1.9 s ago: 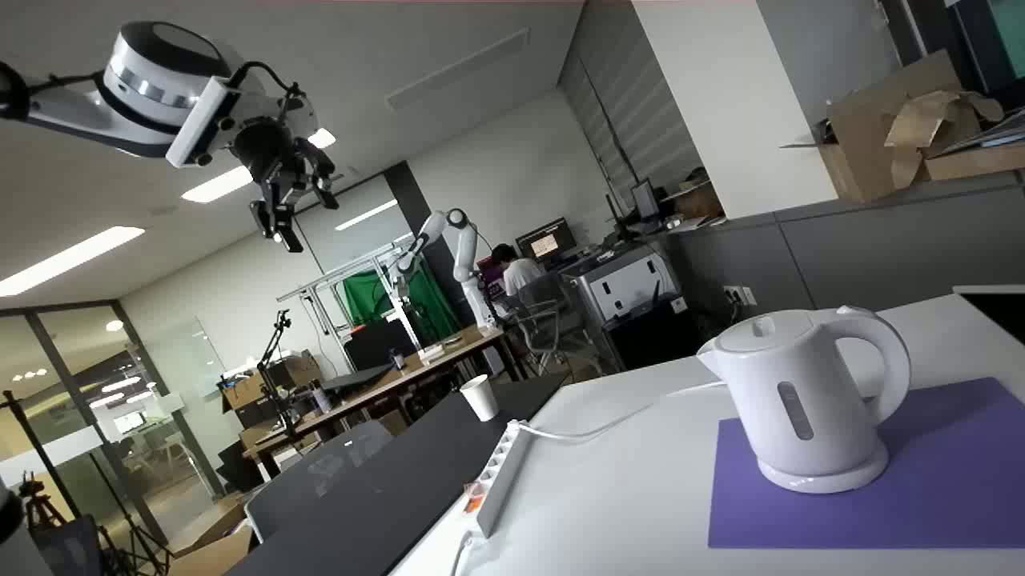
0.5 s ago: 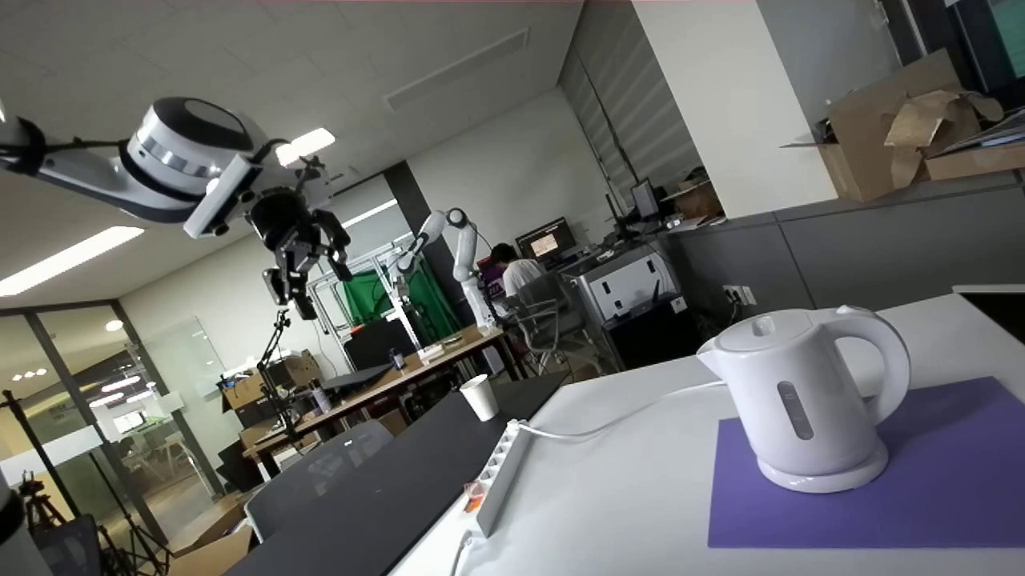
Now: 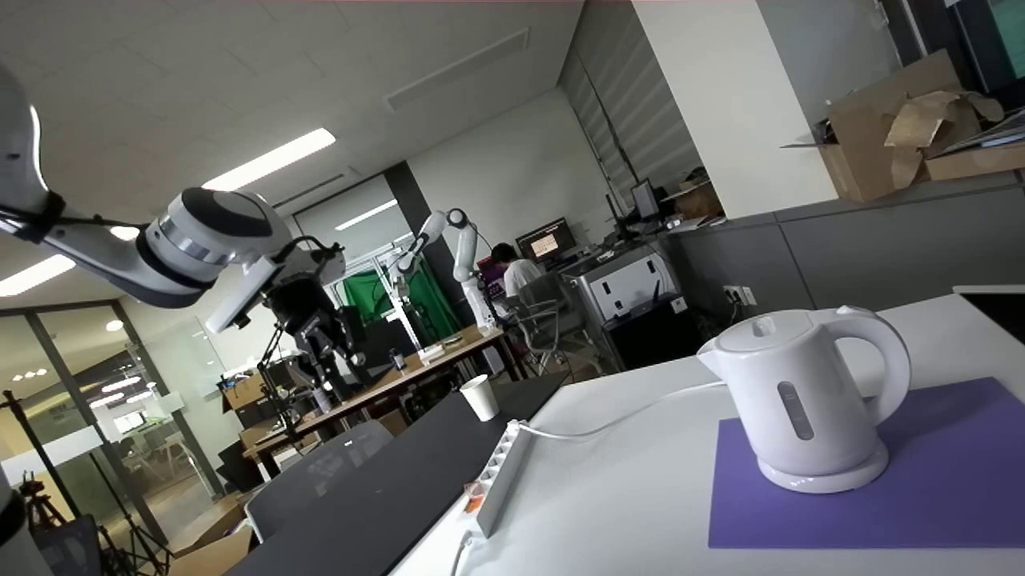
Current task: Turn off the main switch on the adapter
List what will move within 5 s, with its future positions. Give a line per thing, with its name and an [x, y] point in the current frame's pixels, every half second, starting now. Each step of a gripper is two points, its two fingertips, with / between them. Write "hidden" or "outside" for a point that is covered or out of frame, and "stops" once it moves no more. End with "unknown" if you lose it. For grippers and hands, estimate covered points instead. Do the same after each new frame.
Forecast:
gripper: [367, 379]/[349, 396] [359, 443]/[358, 443] [359, 445]/[358, 446] [374, 449]/[373, 449] [405, 450]/[405, 451] [430, 433]/[430, 433] [430, 431]/[430, 431] [432, 435]/[432, 435] [440, 446]/[440, 446] [450, 470]/[450, 470] [458, 493]/[458, 493]

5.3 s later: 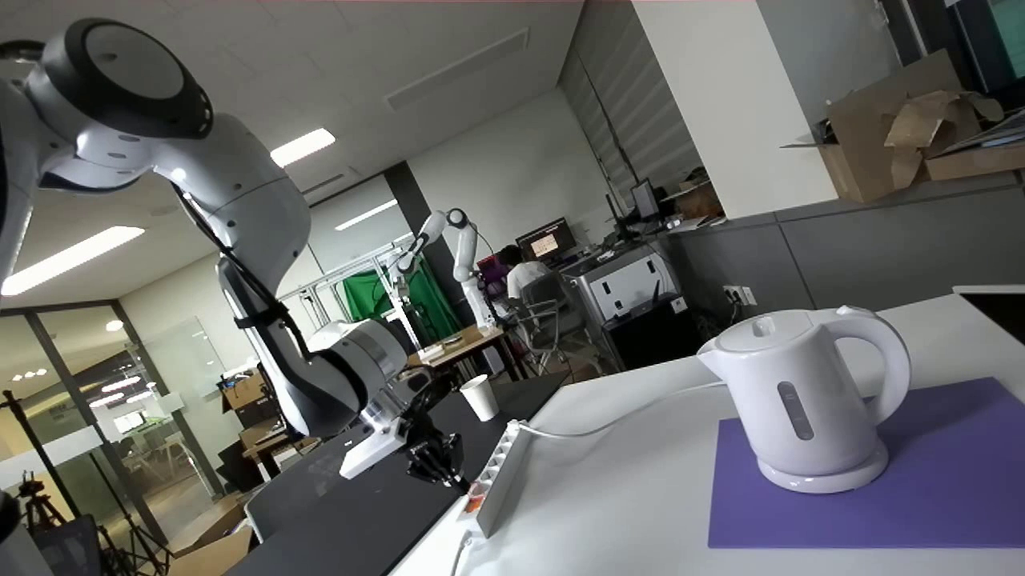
gripper: [465, 488]/[464, 489] [469, 503]/[468, 503] [471, 504]/[471, 505] [477, 502]/[476, 502] [487, 499]/[486, 499] [489, 500]/[488, 500] [489, 498]/[489, 497] [468, 454]/[467, 454] [450, 428]/[450, 428] [461, 427]/[445, 431] [472, 415]/[436, 431]

